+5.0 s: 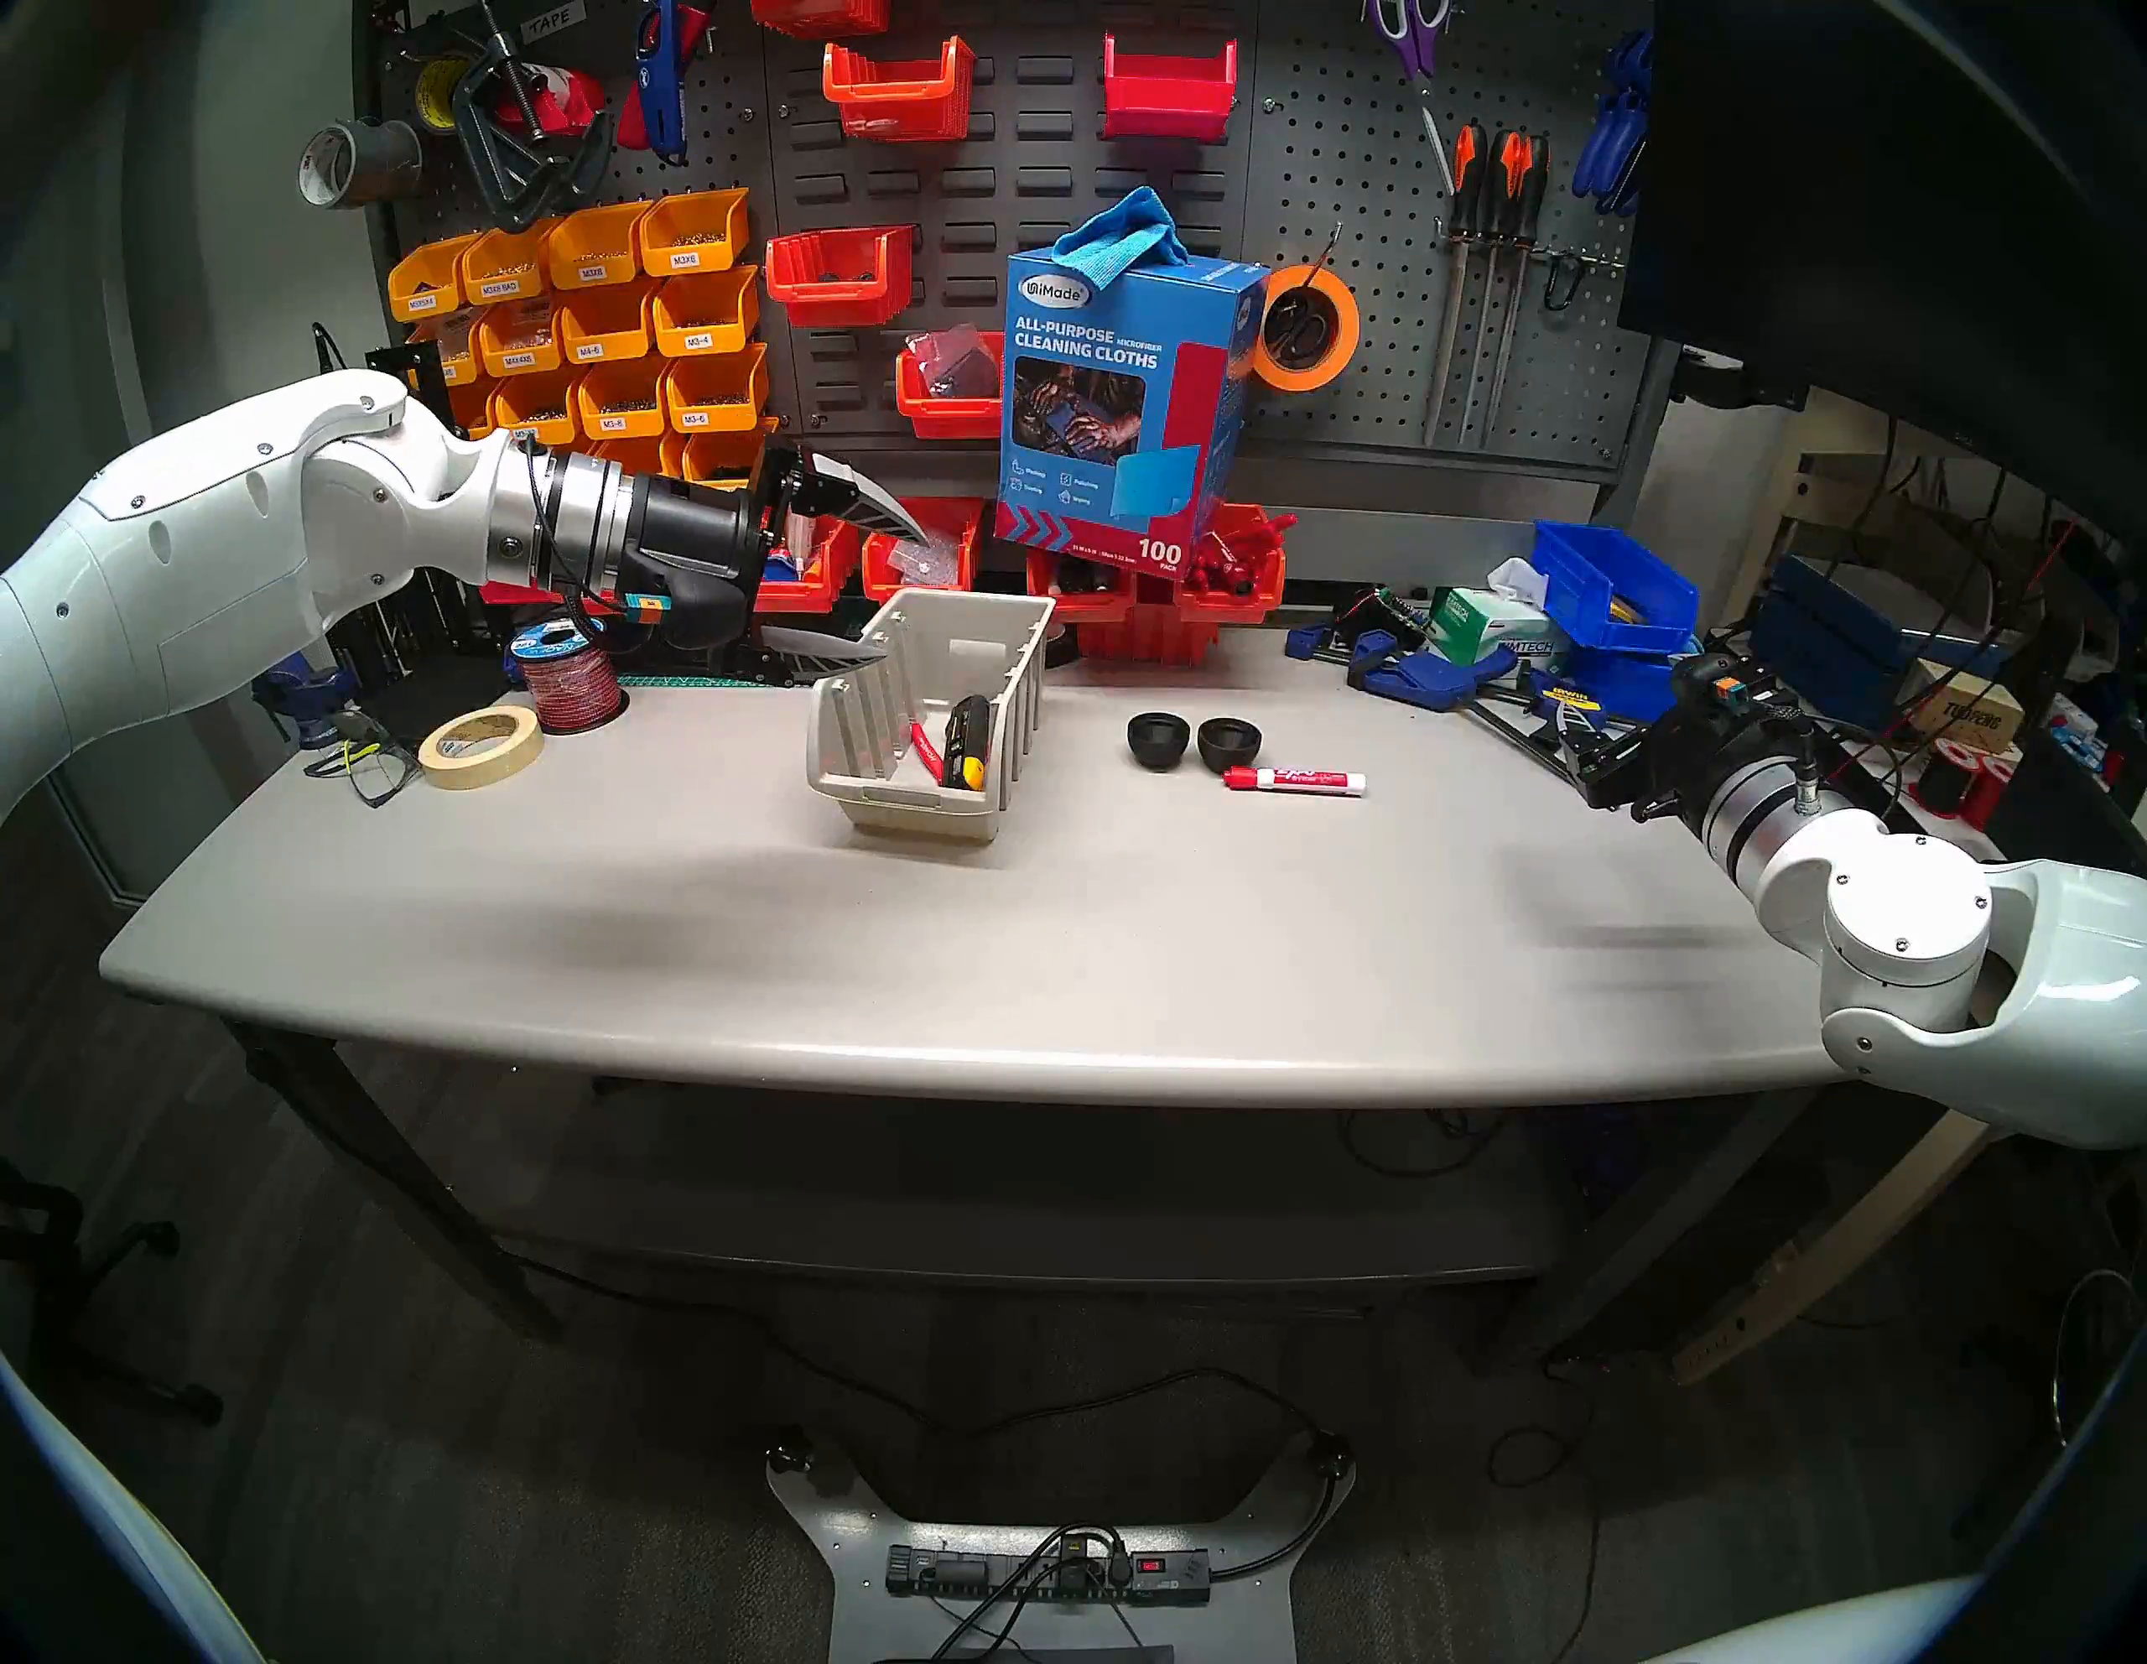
robot's left gripper: [871, 525]/[828, 631] [924, 545]/[847, 613] [911, 654]/[819, 674] [884, 664]/[791, 657] [925, 629]/[833, 615] [910, 694]/[823, 672] [933, 746]/[851, 718] [952, 692]/[871, 668] [926, 658]/[888, 647] [932, 714]/[887, 698] [945, 728]/[906, 713]

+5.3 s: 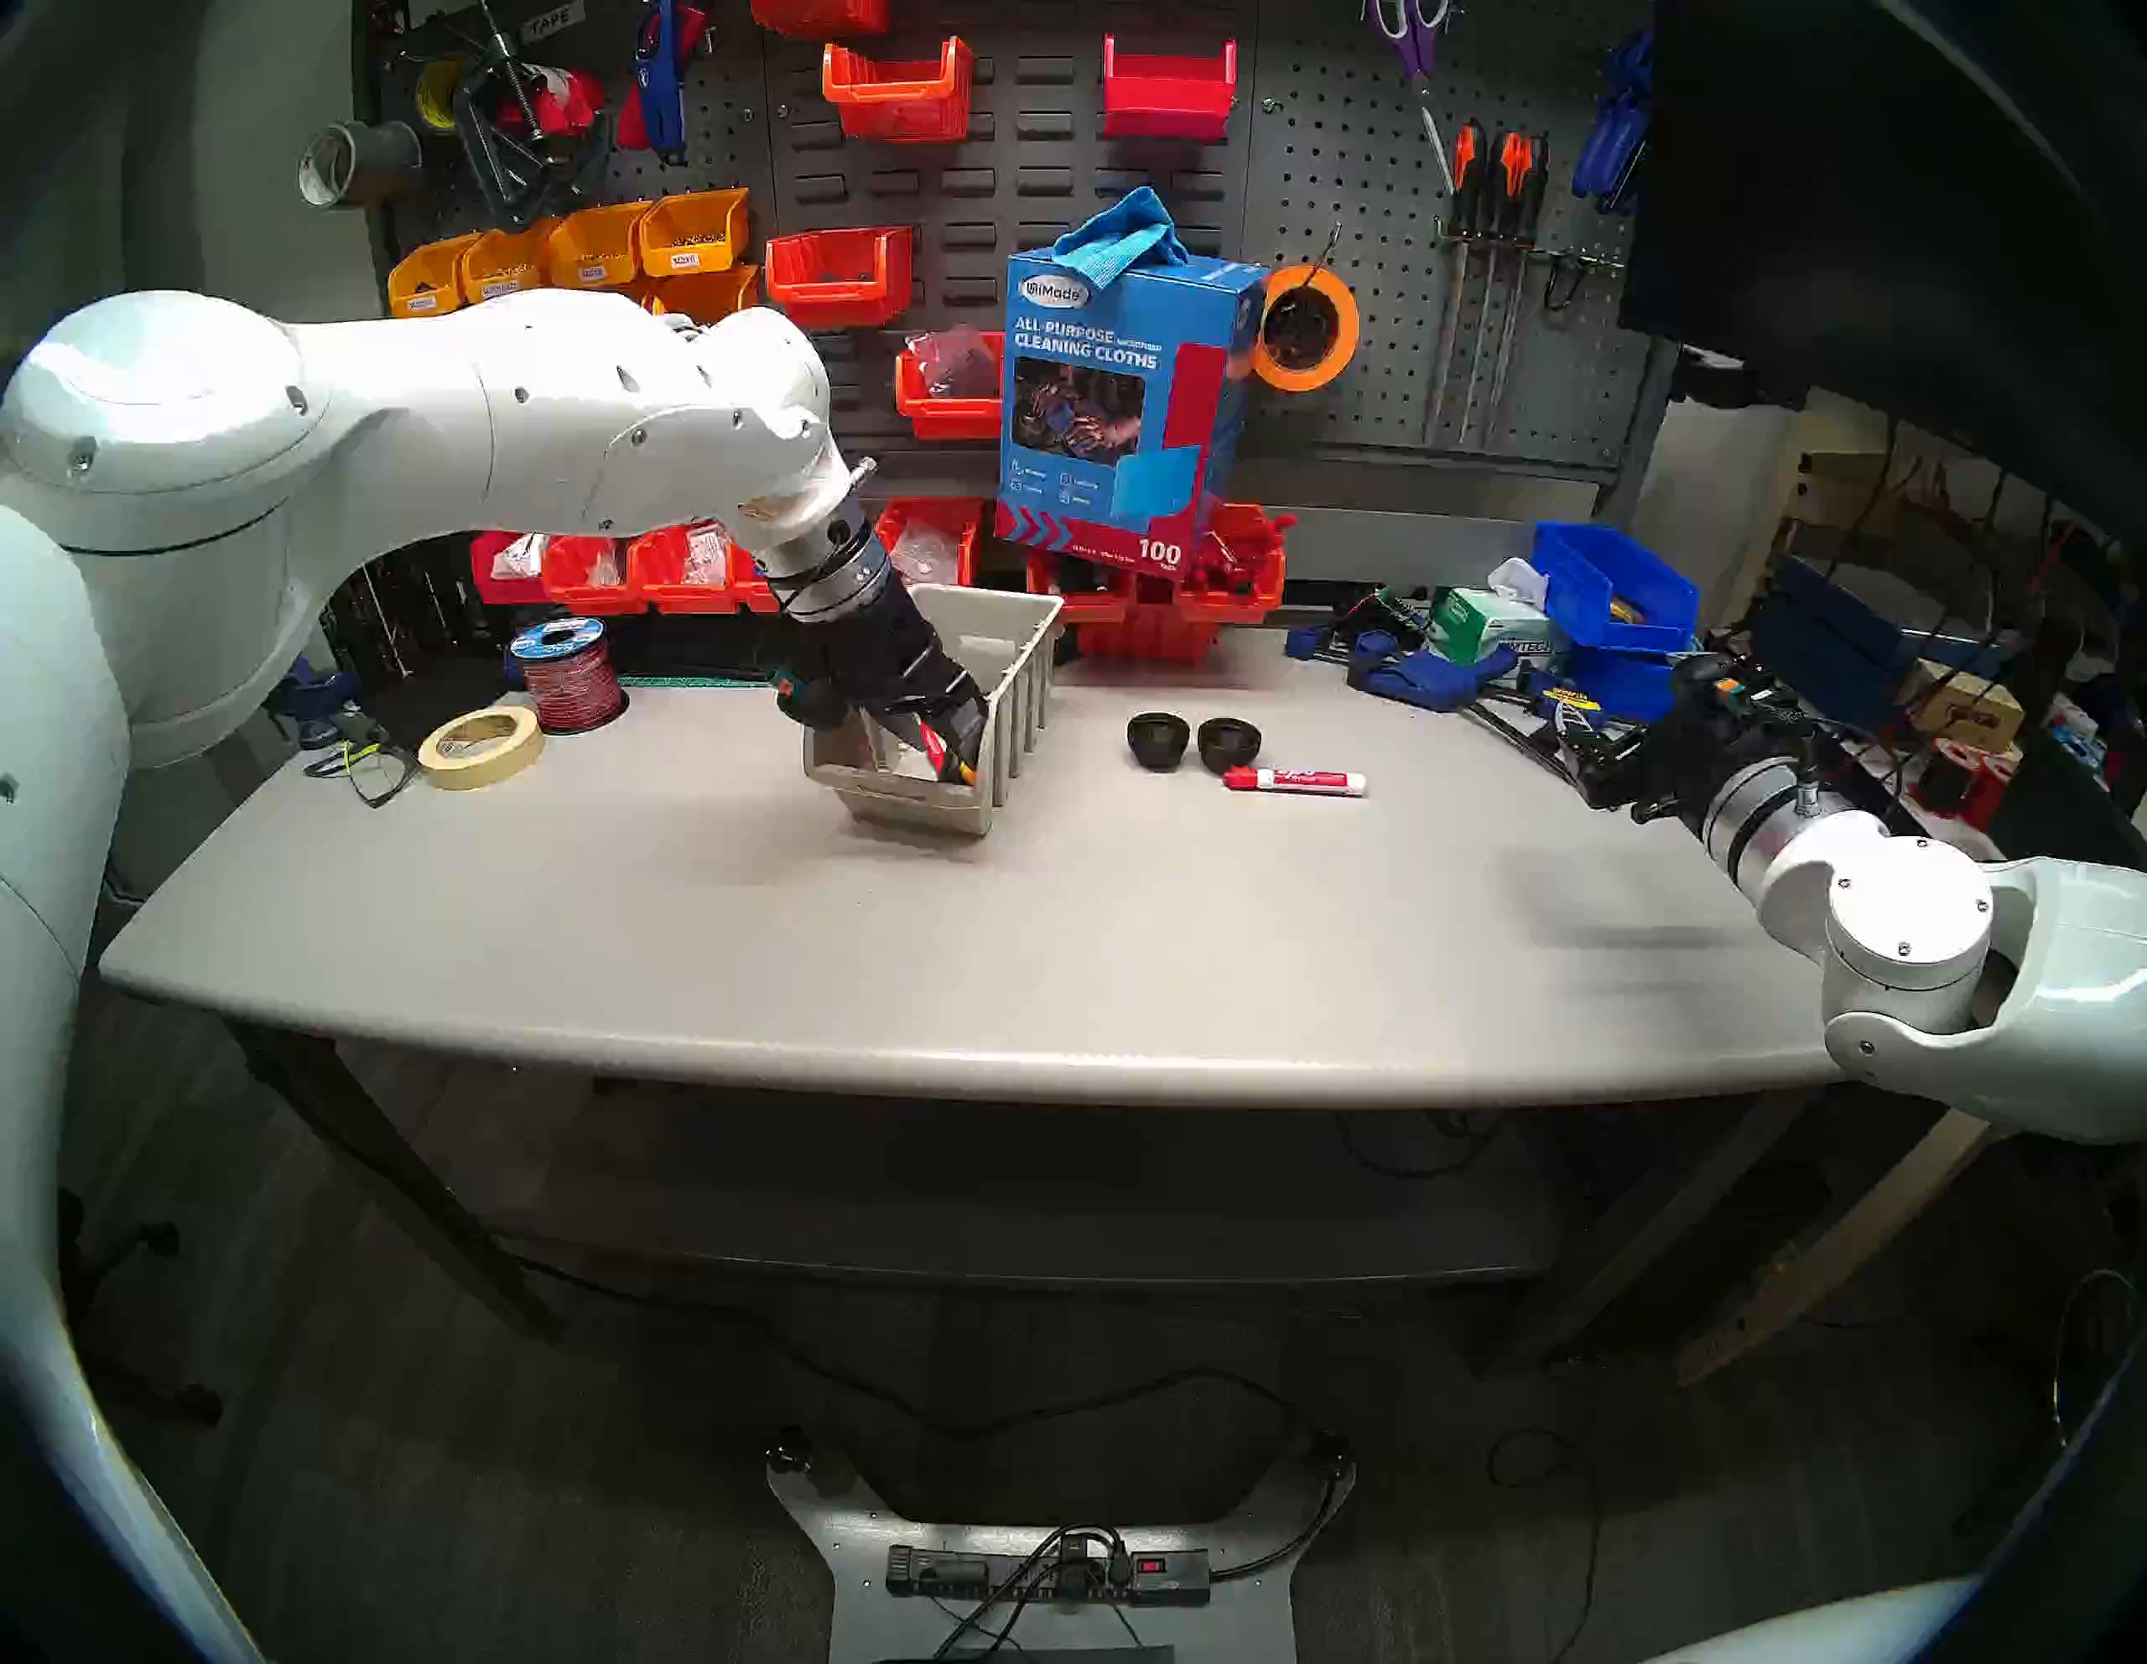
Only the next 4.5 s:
robot's left gripper: [953, 726]/[907, 708] [967, 737]/[920, 715] [963, 746]/[919, 718] [956, 714]/[907, 679] [949, 684]/[899, 648] [957, 686]/[907, 650] [952, 692]/[910, 667] [968, 704]/[915, 681] [991, 690]/[935, 676] [987, 681]/[946, 675]

